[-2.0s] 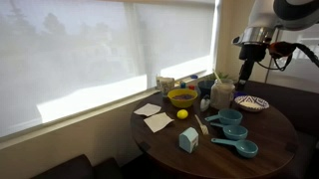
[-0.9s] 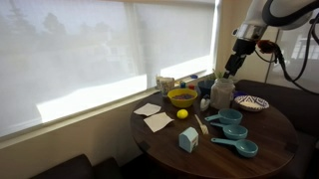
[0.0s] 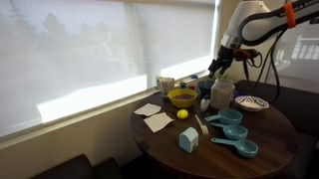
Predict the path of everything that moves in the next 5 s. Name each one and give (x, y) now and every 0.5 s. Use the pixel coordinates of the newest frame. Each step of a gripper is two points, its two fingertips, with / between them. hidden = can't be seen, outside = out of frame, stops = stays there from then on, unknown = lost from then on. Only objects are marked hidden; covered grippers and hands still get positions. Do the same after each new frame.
cream plastic spoon: (220, 82) (220, 82) (220, 81) (220, 80) (220, 80) (221, 82) (223, 83) (225, 83) (225, 82) (225, 77) (224, 72)
gripper: (221, 75)/(211, 78) (220, 75)/(211, 77) (217, 77)/(214, 78) (216, 77)/(215, 78) (215, 76)/(214, 76) (217, 79)/(216, 79) (220, 79)/(219, 79) (223, 79)/(221, 79) (224, 79)/(222, 79) (223, 75)/(221, 75) (222, 70)/(220, 70)

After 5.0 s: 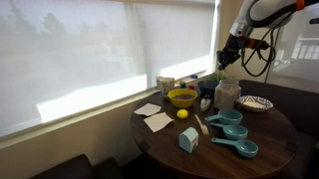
cream plastic spoon: (224, 72) (222, 74) (221, 77) (219, 84) (215, 94) (212, 101) (211, 104) (213, 103) (216, 102) (218, 101) (219, 98)
gripper: (222, 70)/(220, 70) (219, 72)/(217, 72) (219, 74)/(217, 74) (217, 82)/(215, 82) (212, 93)/(211, 93) (208, 99)/(207, 100) (207, 102)/(206, 103) (208, 99)/(207, 99) (211, 99)/(211, 100) (214, 101)/(215, 101) (215, 96)/(216, 97)

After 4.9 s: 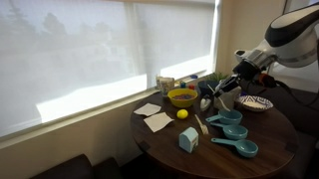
cream plastic spoon: (219, 98) (219, 95) (219, 93) (219, 93) (220, 94) (224, 89) (228, 81) (230, 72) (229, 69) stops
gripper: (215, 97)/(216, 97) (215, 92)/(215, 92) (216, 90)/(217, 90) (219, 90)/(220, 91) (217, 91)/(217, 91) (221, 91)/(220, 91) (226, 78)/(224, 78) (229, 72)/(227, 71) (227, 69)/(225, 69) stops

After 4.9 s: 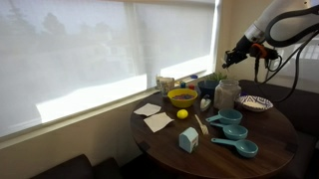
cream plastic spoon: (227, 70) (224, 75) (226, 80) (226, 81) (228, 82) (229, 82) (230, 81) (232, 79) (232, 76) (229, 71) (225, 75)
gripper: (225, 68)/(224, 68) (222, 72)/(220, 72) (222, 77)/(220, 77) (222, 79)/(220, 79) (224, 79)/(222, 79) (225, 80)/(223, 79) (228, 80)/(226, 80) (231, 78)/(229, 77) (231, 74)/(229, 74) (228, 70)/(226, 69) (222, 73)/(220, 73)

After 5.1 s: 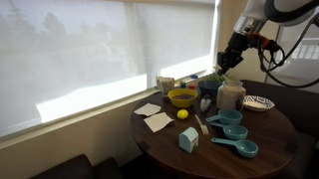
cream plastic spoon: (224, 77) (223, 79) (223, 87) (219, 103) (216, 113) (218, 119) (219, 112) stops
gripper: (221, 75)/(219, 75) (221, 78)/(219, 78) (220, 87)/(218, 87) (215, 101)/(213, 101) (211, 110)/(210, 110) (214, 115)/(212, 115) (216, 109)/(214, 109) (215, 108)/(214, 108) (216, 111)/(215, 111) stops

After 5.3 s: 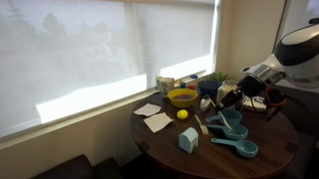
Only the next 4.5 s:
cream plastic spoon: (220, 113) (221, 116) (223, 116) (226, 116) (229, 115) (229, 111) (228, 98) (227, 84) (228, 78) (230, 71)
gripper: (216, 111)/(216, 111) (218, 114)/(217, 114) (220, 115)/(219, 115) (221, 112)/(220, 112) (225, 112)/(224, 112) (225, 112)/(224, 112) (225, 101)/(223, 101) (223, 83)/(222, 83) (224, 80)/(222, 80) (227, 70)/(225, 70)

